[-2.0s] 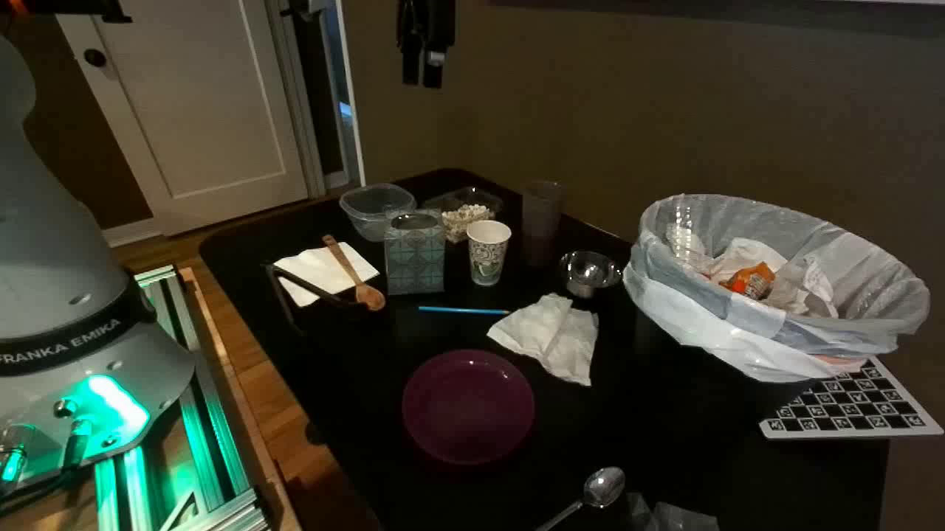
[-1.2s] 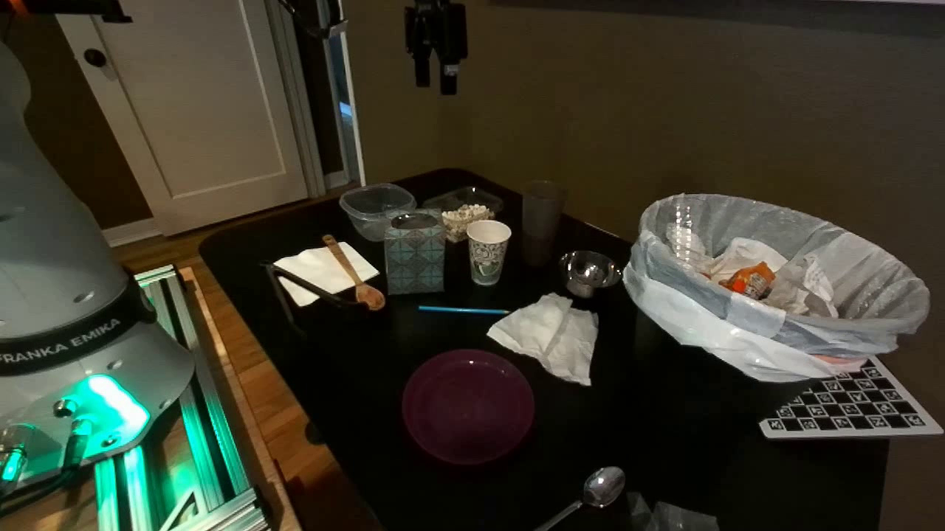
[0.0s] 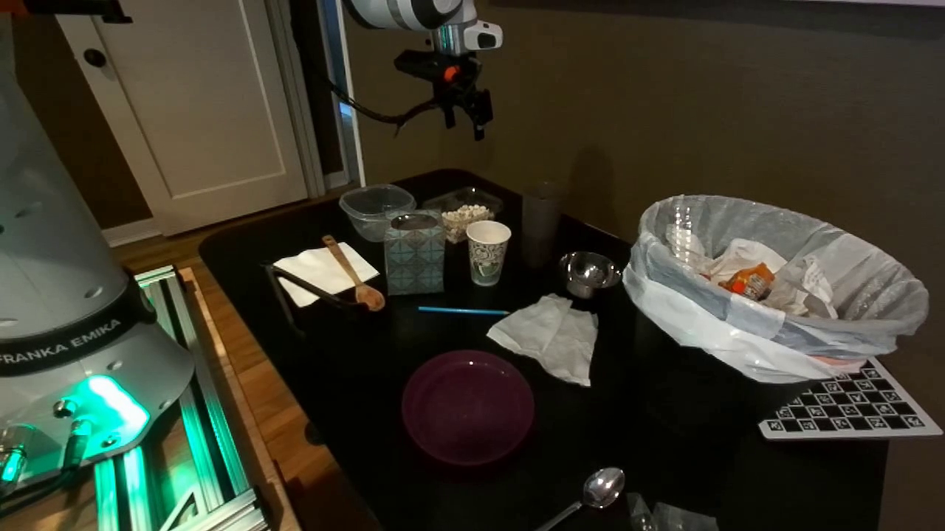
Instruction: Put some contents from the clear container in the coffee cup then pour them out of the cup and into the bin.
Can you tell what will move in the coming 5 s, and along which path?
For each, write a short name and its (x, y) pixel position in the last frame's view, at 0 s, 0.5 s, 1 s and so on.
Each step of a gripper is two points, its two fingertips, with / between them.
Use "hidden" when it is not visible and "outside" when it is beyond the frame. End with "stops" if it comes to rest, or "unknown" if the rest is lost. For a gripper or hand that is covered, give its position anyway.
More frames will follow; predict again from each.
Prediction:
small white food piece: (471, 215) (471, 215) (471, 215) (471, 215) (471, 215) (471, 215) (471, 215) (471, 215) (471, 214) (471, 207) (473, 188)
gripper: (481, 138)/(454, 127) (471, 164)/(446, 152) (477, 185)/(454, 172) (480, 197)/(459, 183) (477, 205)/(460, 193) (476, 211)/(463, 202) (476, 216)/(462, 206) (472, 212)/(469, 210) (471, 211)/(470, 210) (472, 206)/(471, 205) (478, 181)/(477, 180)

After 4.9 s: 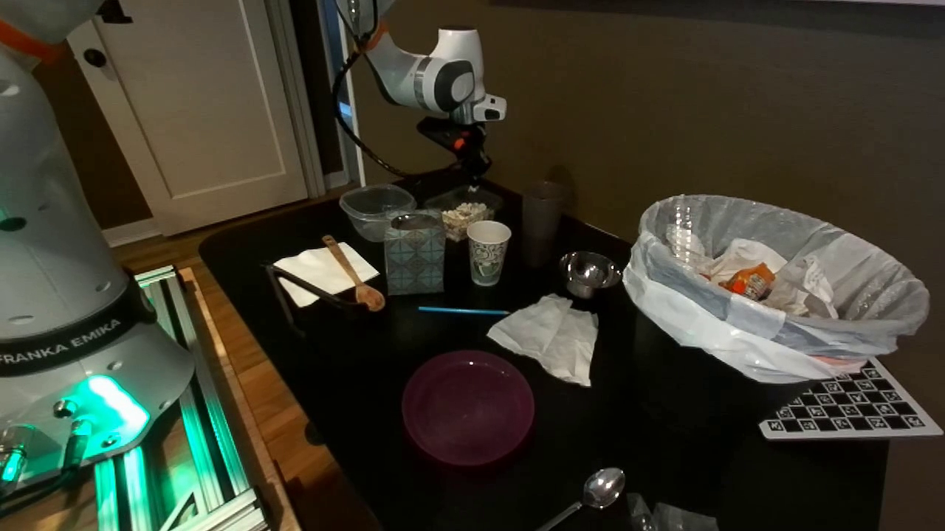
small white food piece: (472, 190) (473, 176) (464, 177) (468, 192) (473, 206) (477, 218) hidden hidden hidden hidden hidden
gripper: (477, 184)/(476, 183) (477, 171)/(476, 170) (468, 172)/(467, 172) (469, 197)/(468, 196) (476, 207)/(474, 206) (485, 217)/(481, 214) (498, 225)/(478, 213) (504, 224)/(490, 215) (507, 226)/(489, 215) (511, 239)/(484, 221) (507, 258)/(484, 240)

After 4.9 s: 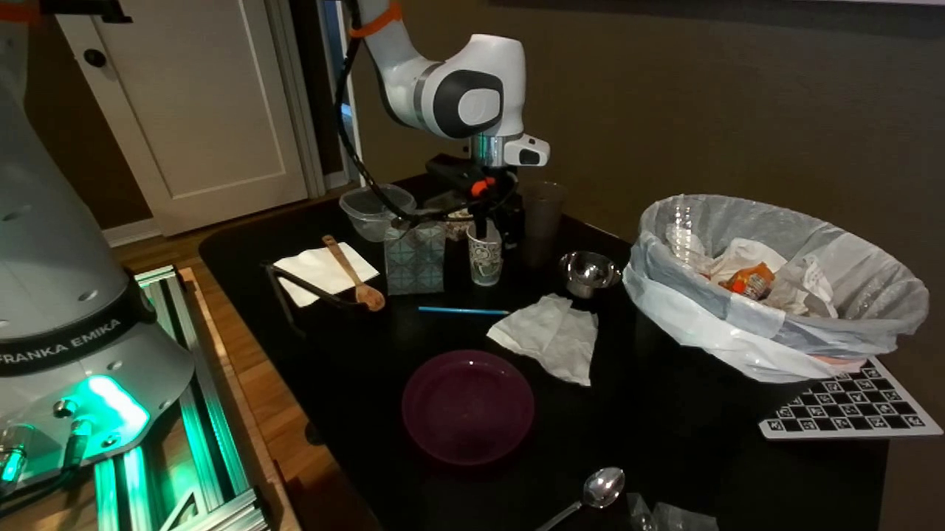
patterned paper coffee cup: (487, 252) (485, 254) (482, 251) (480, 243) (512, 215) (568, 157) (607, 131) (665, 121) (785, 110) (881, 81) (927, 21)
gripper: (507, 256)/(483, 238) (504, 263)/(494, 254) (497, 251)/(496, 250) (492, 234)/(491, 233) (520, 200)/(519, 200) (571, 130)/(571, 130) (612, 96)/(612, 97) (662, 92)/(662, 93) (783, 90)/(783, 91) (869, 54)/(869, 55) outside

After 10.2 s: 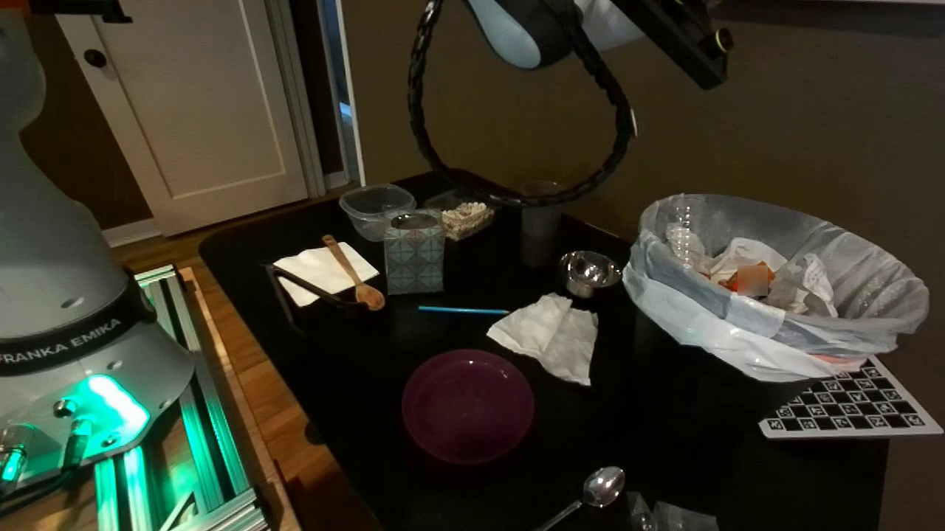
patterned paper coffee cup: hidden hidden (842, 0) (720, 22) (603, 63) (552, 114) (512, 144) (484, 163) (479, 172) (482, 191) (484, 219)
gripper: outside outside outside outside (586, 17)/(588, 18) (542, 88)/(543, 89) (510, 133)/(510, 132) (481, 159)/(481, 158) (478, 163)/(478, 162) (487, 185)/(487, 184) (482, 220)/(482, 219)

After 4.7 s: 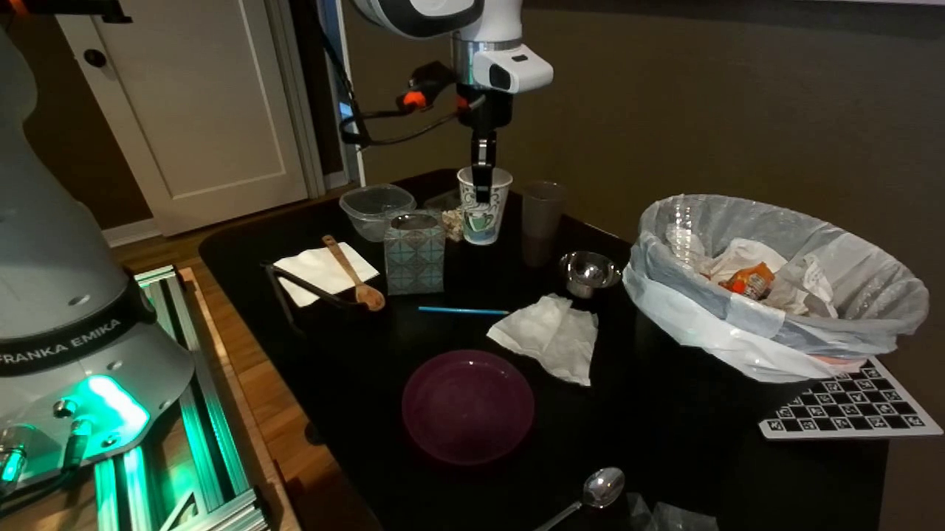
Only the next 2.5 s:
patterned paper coffee cup: (483, 204) (484, 232) (486, 260) (489, 265) stops
gripper: (484, 202)/(484, 200) (485, 234)/(485, 233) (484, 259)/(485, 258) (486, 264)/(487, 263) (488, 270)/(491, 258) (493, 244)/(497, 218)

